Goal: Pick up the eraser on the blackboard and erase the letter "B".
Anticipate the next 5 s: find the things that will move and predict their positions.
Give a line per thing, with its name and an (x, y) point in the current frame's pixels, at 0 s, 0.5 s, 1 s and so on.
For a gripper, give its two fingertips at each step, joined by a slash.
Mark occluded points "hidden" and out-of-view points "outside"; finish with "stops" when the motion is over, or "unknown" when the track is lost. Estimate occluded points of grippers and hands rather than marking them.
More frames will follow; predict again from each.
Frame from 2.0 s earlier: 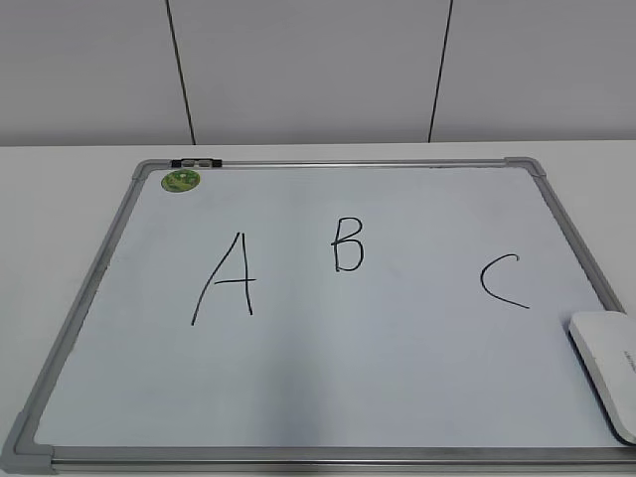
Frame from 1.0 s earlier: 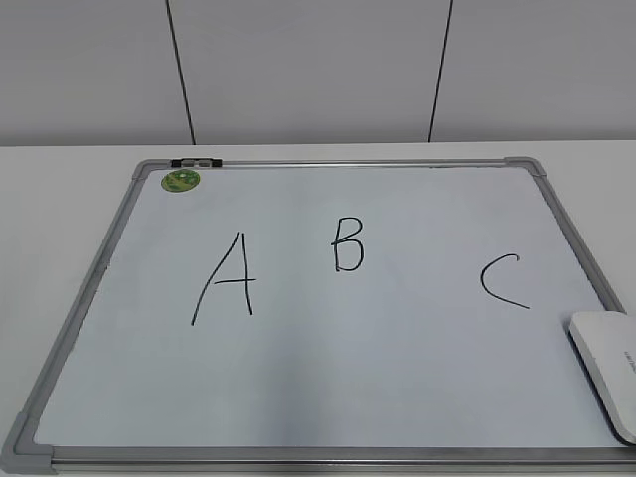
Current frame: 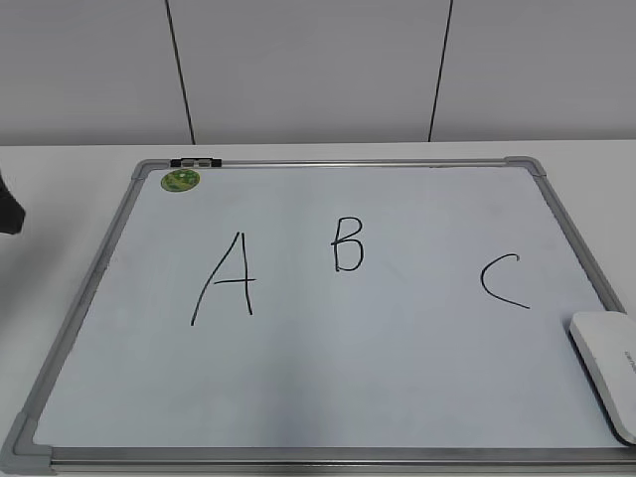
robot's left gripper: outside/(58, 191) (56, 207)/(109, 208) (89, 228)/(134, 228) (108, 233)/(143, 231) (113, 243)/(137, 241) (118, 255)/(140, 252) (124, 256)/(136, 254) stops

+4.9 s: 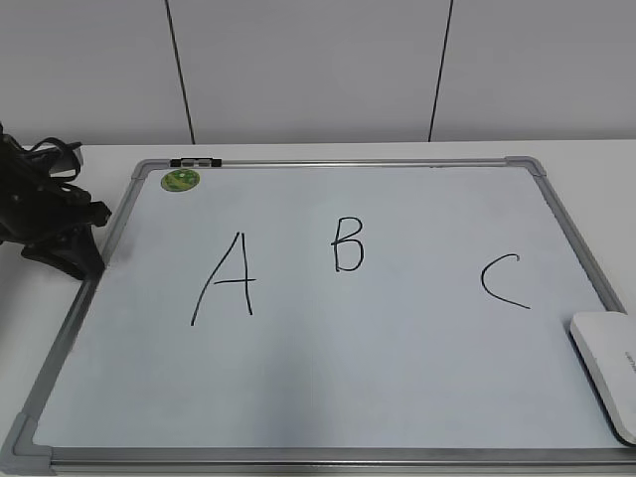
white eraser: (623, 376) (623, 376) (623, 376) (623, 376) (623, 376) (623, 376) (623, 376) (623, 376) (622, 365) (613, 316) (509, 250)
robot's right gripper: outside outside outside outside outside (633, 364)/outside (606, 364)/outside (590, 373)/outside (597, 383)/outside (587, 322)/outside (498, 249)/(543, 241)

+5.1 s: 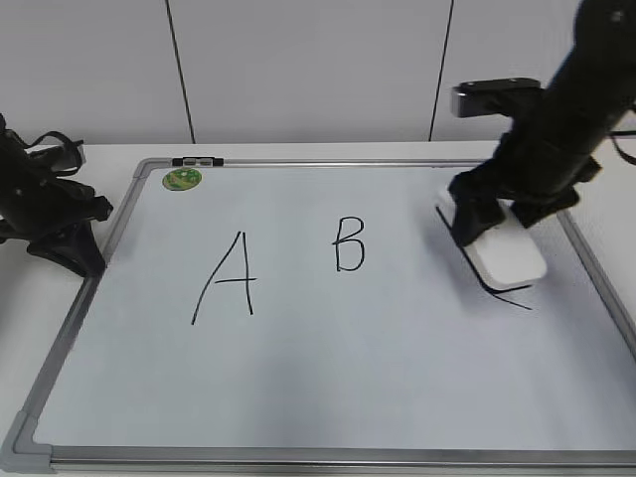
white eraser: (491, 240) (391, 225) (380, 223) (373, 222) (353, 229) (326, 238) (338, 233) (374, 221) (388, 216) (399, 212) (395, 215)
robot's right gripper: (470, 242)/(514, 232) (367, 225)/(403, 214) (354, 223)/(388, 212) (352, 224)/(386, 213) (326, 234)/(359, 218) (298, 246)/(331, 227) (322, 235)/(354, 219) (359, 222)/(392, 208) (377, 216)/(410, 204) (386, 213)/(419, 200) (375, 215)/(408, 204)

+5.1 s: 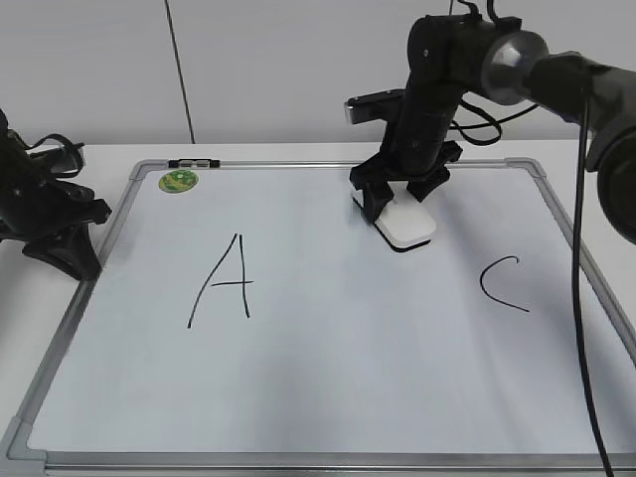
white eraser: (394, 216) (364, 214) (379, 240) (375, 237) (369, 236) (353, 241) (330, 240) (375, 203) (420, 167) (538, 195) (579, 235)
robot's right gripper: (369, 216)/(403, 205) (338, 215)/(373, 203) (353, 243)/(388, 228) (349, 238)/(381, 222) (348, 240)/(379, 223) (324, 247)/(355, 229) (305, 247)/(336, 224) (361, 223)/(392, 201) (397, 178)/(432, 157) (512, 196)/(557, 183) (564, 242)/(612, 242)

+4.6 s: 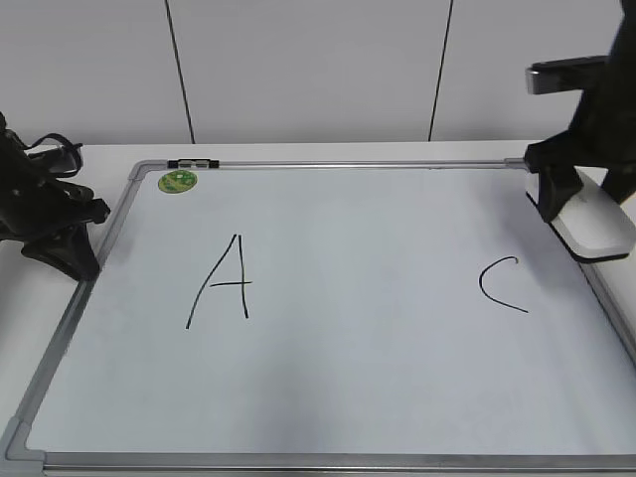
white eraser: (581, 212) (579, 243) (574, 262) stops
robot's left gripper: (124, 259)/(127, 259) (125, 259)/(127, 259) (125, 259)/(128, 258) (125, 259)/(128, 258) (112, 259)/(139, 256) (86, 194)/(120, 190) outside/(16, 65) outside outside outside outside
robot's right gripper: (546, 215)/(594, 207) (555, 244)/(602, 245) (543, 263)/(587, 263) (539, 252)/(592, 253) (549, 229)/(601, 229) (575, 157)/(630, 159) outside outside outside outside outside

